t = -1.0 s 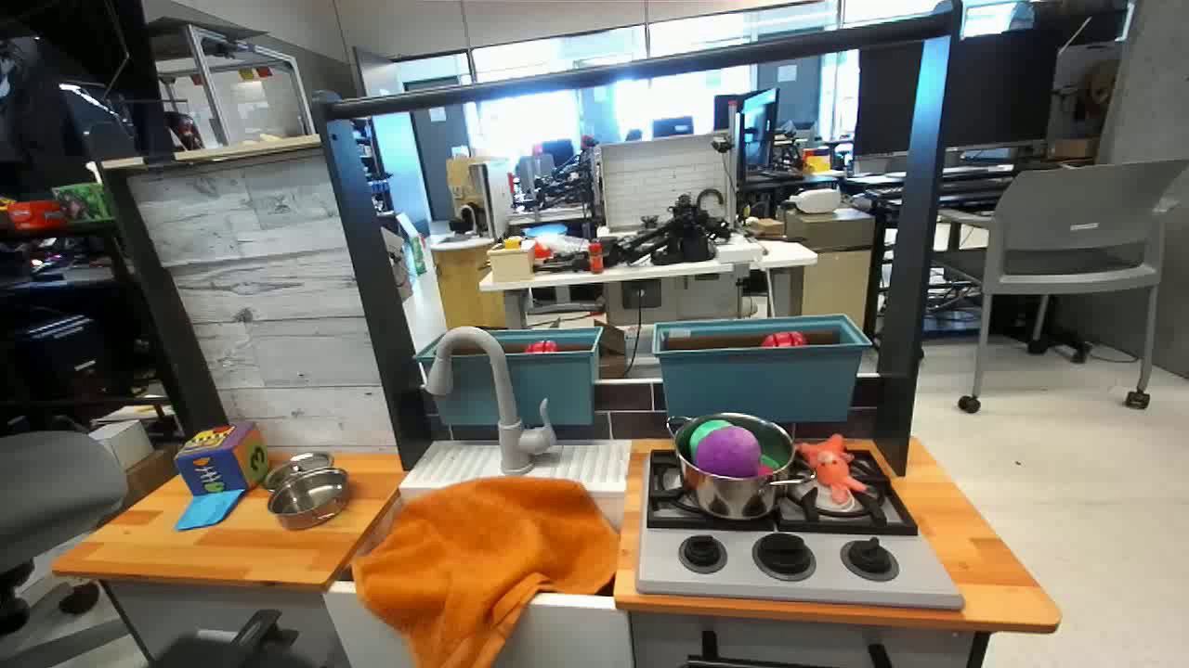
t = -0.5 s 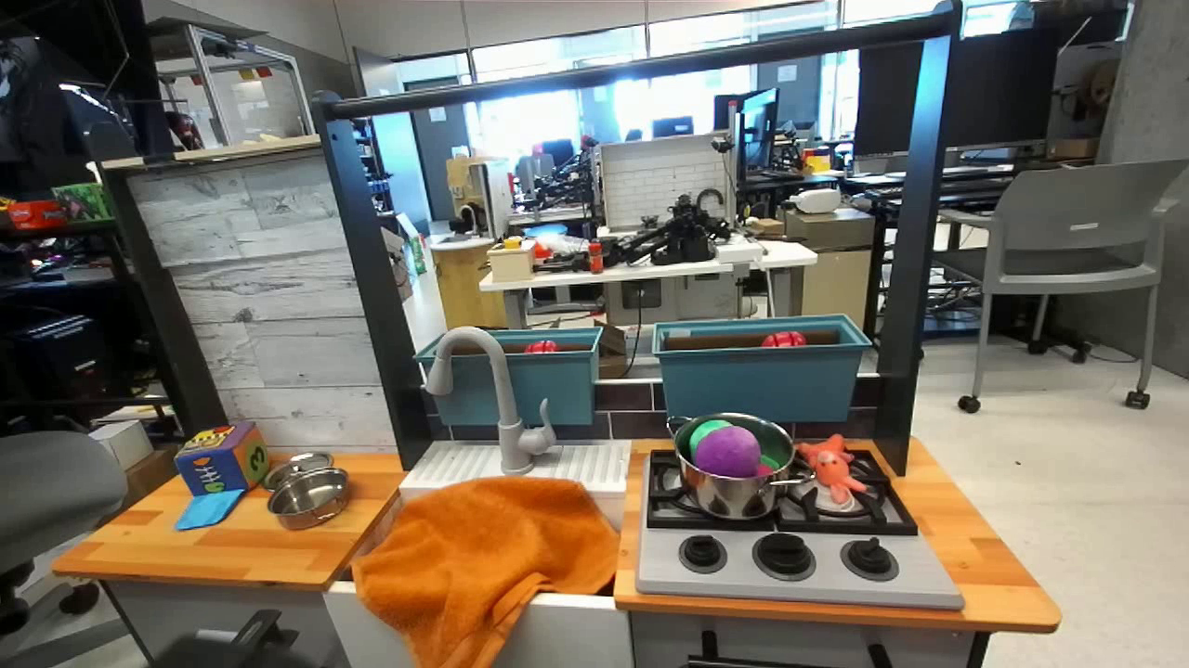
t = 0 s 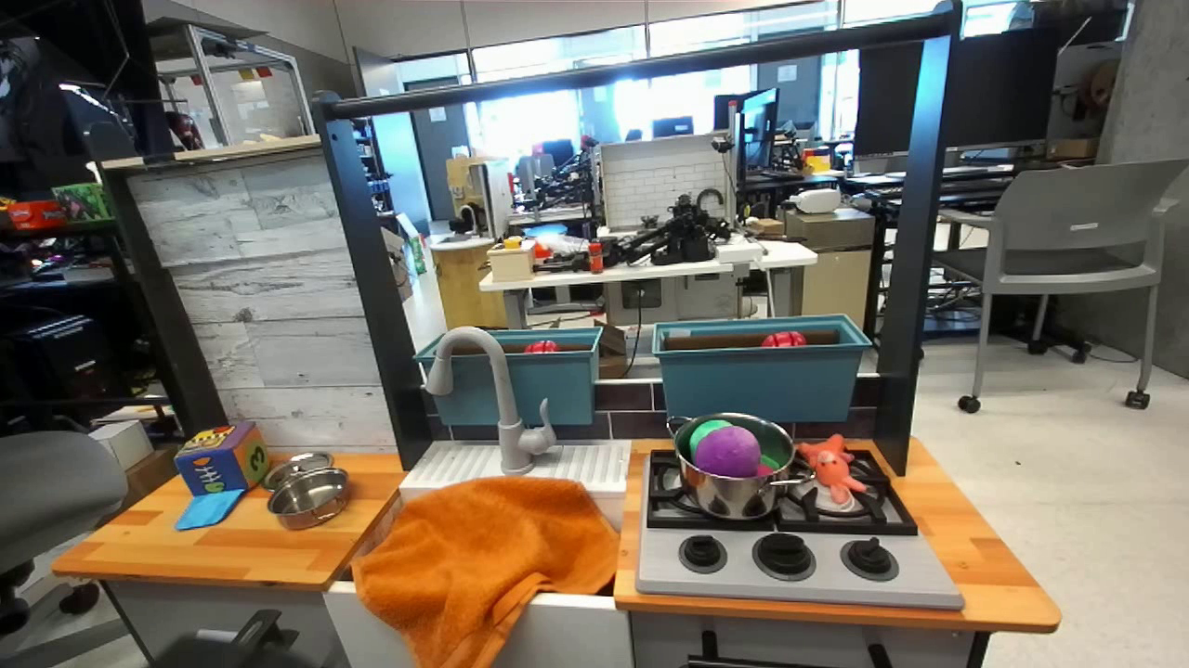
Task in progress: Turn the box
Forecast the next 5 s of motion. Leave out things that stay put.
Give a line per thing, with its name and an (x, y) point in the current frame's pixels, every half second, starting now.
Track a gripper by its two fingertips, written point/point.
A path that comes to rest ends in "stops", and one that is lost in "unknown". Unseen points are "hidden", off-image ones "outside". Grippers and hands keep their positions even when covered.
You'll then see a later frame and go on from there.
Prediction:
colorful cube box with blue flap: (223, 460) (223, 460) (223, 460) (223, 460) (223, 460) (223, 460) (223, 460) (223, 460) (224, 459) (236, 453) (245, 449)
gripper: outside outside outside outside (5, 383)/outside (153, 349)/(88, 357) (195, 432)/(142, 442) (216, 448)/(166, 457) (236, 439)/(186, 449) (255, 439)/(203, 448) (279, 435)/(228, 442)

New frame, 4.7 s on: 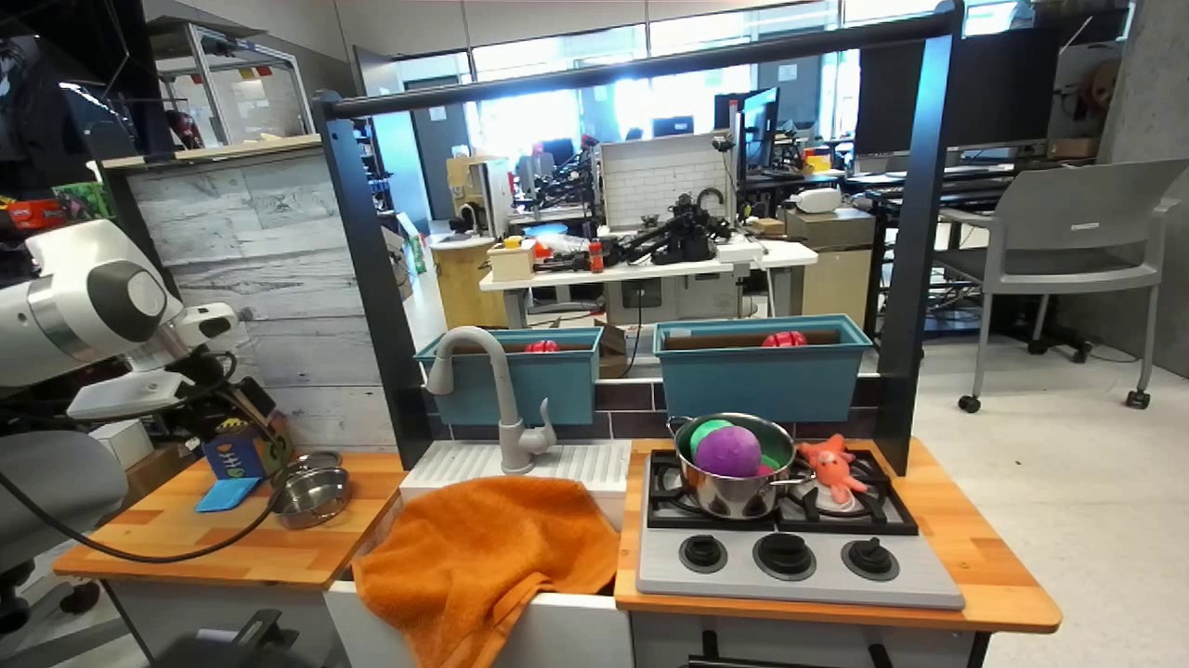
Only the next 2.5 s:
gripper: (269, 437)/(217, 445) (284, 436)/(233, 442) (279, 443)/(250, 445) (262, 449)/(262, 449) (241, 476)/(241, 476) (189, 559)/(189, 559)

